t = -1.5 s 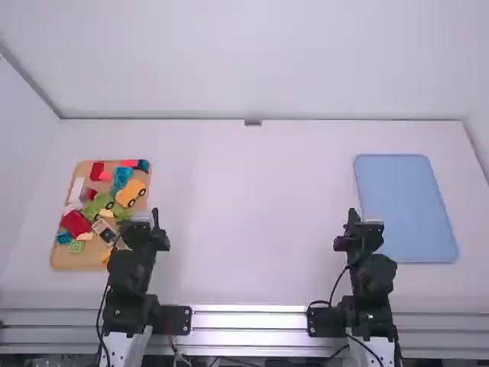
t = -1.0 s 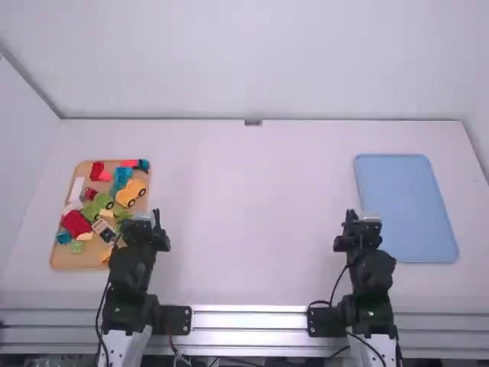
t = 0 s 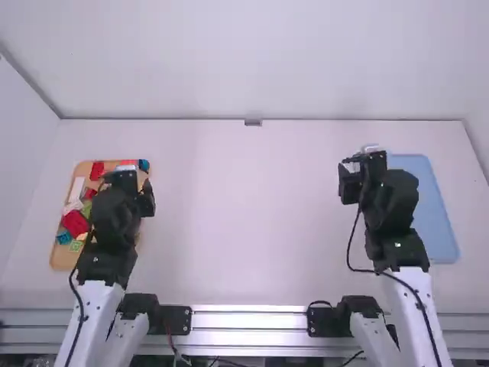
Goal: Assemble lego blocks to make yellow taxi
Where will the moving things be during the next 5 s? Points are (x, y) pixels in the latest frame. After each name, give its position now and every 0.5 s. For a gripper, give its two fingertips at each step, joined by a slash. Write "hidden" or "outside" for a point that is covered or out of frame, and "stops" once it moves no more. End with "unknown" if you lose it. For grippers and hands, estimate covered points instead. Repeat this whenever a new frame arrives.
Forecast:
yellow lego car base with wheels: hidden hidden hidden (131, 193) (131, 193) (131, 193) (131, 193) (131, 193) (140, 188) (155, 180) (170, 172)
robot's left gripper: (123, 181)/(146, 180) (81, 179)/(115, 174) (76, 174)/(110, 177) (95, 177)/(122, 185) (118, 189)/(136, 198) (114, 189)/(134, 199) (118, 194)/(136, 203) (120, 196)/(139, 206) (121, 196)/(140, 205) (123, 196)/(137, 203) (144, 173)/(156, 183)
robot's right gripper: (340, 163)/(363, 159) (323, 135)/(354, 125) (303, 121)/(336, 106) (302, 119)/(335, 103) (302, 116)/(336, 100) (302, 115)/(336, 100) (302, 113)/(336, 99) (302, 112)/(336, 100) (302, 112)/(336, 100) (295, 113)/(329, 99) (293, 115)/(327, 101)

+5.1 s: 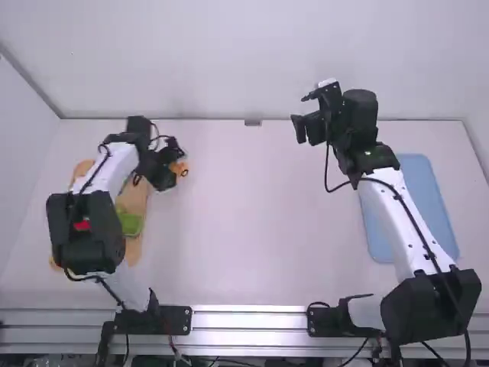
yellow lego car base with wheels: (173, 171) (209, 190) (246, 209) (253, 214) stops
robot's left gripper: (165, 173)/(175, 185) (244, 196)/(245, 214) (247, 204)/(248, 221) (245, 206)/(246, 225) (238, 190)/(242, 218) (178, 160)/(203, 177) (131, 172)/(163, 167) (109, 187)/(142, 174) (89, 216)/(111, 194) (103, 216)/(114, 204) (102, 220)/(112, 208)

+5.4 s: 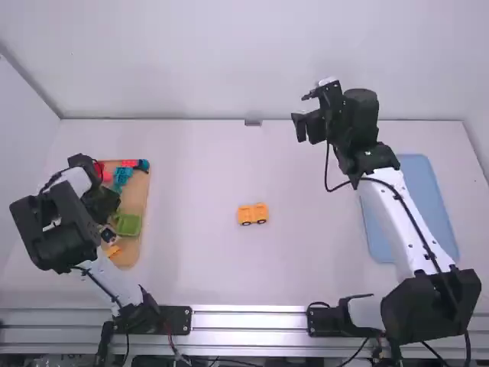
small yellow lego brick: hidden hidden hidden (109, 219) (110, 219) hidden hidden hidden hidden hidden (200, 132)
robot's left gripper: (105, 223)/(113, 212) (104, 223)/(114, 210) (103, 226)/(114, 215) (108, 223)/(118, 214) (109, 227)/(119, 218) (112, 224)/(117, 218) (113, 227)/(120, 220) (110, 225)/(120, 216) (113, 220)/(116, 217) (100, 195)/(104, 191) (174, 138)/(180, 139)
robot's right gripper: (293, 114)/(327, 101) (293, 115)/(327, 101) (293, 114)/(327, 101) (293, 115)/(327, 101) (293, 115)/(327, 101) (293, 114)/(327, 101) (293, 114)/(327, 101) (293, 115)/(327, 101) (293, 115)/(327, 101) (286, 112)/(319, 96) (258, 120)/(277, 107)

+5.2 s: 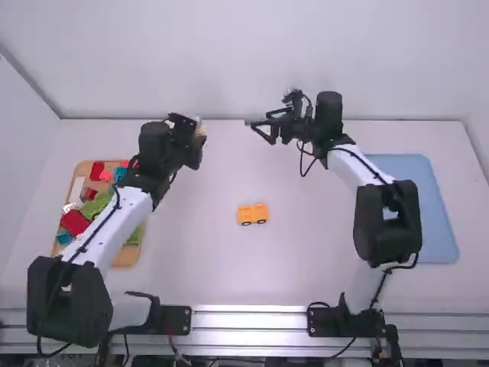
small yellow lego brick: (200, 132) (213, 138) (226, 144) (233, 147) (235, 146) (236, 143) (247, 141) (279, 167) (289, 198) (299, 219) (296, 211)
robot's left gripper: (200, 135)/(205, 137) (223, 139)/(228, 143) (224, 147)/(228, 150) (232, 150)/(237, 153) (232, 148)/(236, 151) (227, 143)/(237, 150) (213, 151)/(240, 166) (213, 140)/(241, 154) (204, 137)/(234, 149) (203, 138)/(233, 150) (199, 141)/(229, 152)
robot's right gripper: (252, 125)/(266, 114) (228, 139)/(237, 128) (227, 145)/(235, 139) (228, 148)/(234, 143) (227, 145)/(231, 141) (226, 143)/(229, 140) (251, 132)/(258, 131) (278, 165)/(286, 163) (283, 192)/(292, 190) (292, 213)/(300, 213) (287, 210)/(291, 204)

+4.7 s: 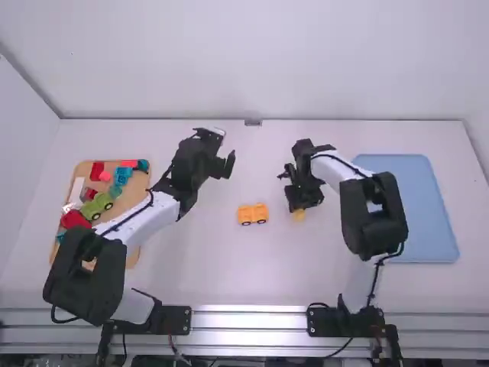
small yellow lego brick: (299, 214) (294, 209) (296, 213) (295, 213) (295, 213) (295, 213) (295, 213) (295, 213) (295, 214) (294, 214) (292, 202)
robot's left gripper: (203, 140)/(232, 152) (197, 145)/(227, 156) (197, 146)/(227, 157) (193, 145)/(224, 155) (190, 152)/(220, 163) (221, 165)/(238, 190) (246, 182)/(247, 215) (255, 188)/(253, 219) (256, 182)/(256, 213) (255, 181)/(256, 213) (252, 187)/(253, 217)
robot's right gripper: (291, 209)/(299, 207) (288, 211)/(289, 204) (288, 215)/(287, 204) (280, 205)/(282, 177) (284, 164)/(299, 136) (284, 184)/(290, 156) (287, 205)/(289, 176) (296, 215)/(296, 186) (297, 225)/(293, 200) (297, 220)/(295, 203) (294, 219)/(292, 213)

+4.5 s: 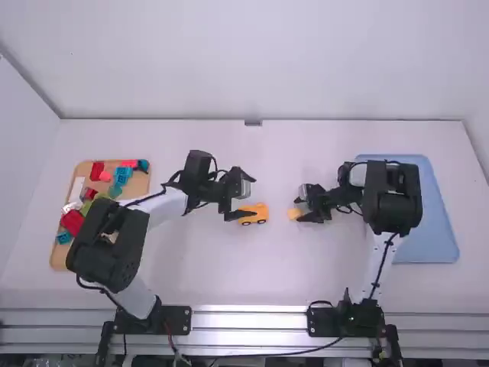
small yellow lego brick: (294, 214) (292, 202) (289, 190) (277, 187) (262, 196) (259, 202) (260, 202) (262, 202) (265, 203) stops
robot's left gripper: (255, 181)/(256, 213) (252, 187)/(253, 217) (248, 198)/(251, 227) (248, 202)/(252, 230) (248, 205)/(251, 223) (249, 204)/(250, 220) (254, 199)/(254, 220) (256, 199)/(256, 216) (255, 201)/(256, 221) (258, 202)/(259, 217) (258, 205)/(259, 220)
robot's right gripper: (297, 220)/(295, 203) (294, 219)/(292, 213) (291, 198)/(288, 191) (278, 189)/(276, 181) (261, 204)/(260, 196) (259, 209)/(260, 201) (258, 207)/(259, 200) (266, 206)/(267, 198) (268, 205)/(269, 198) (269, 208)/(269, 200) (264, 211)/(263, 204)

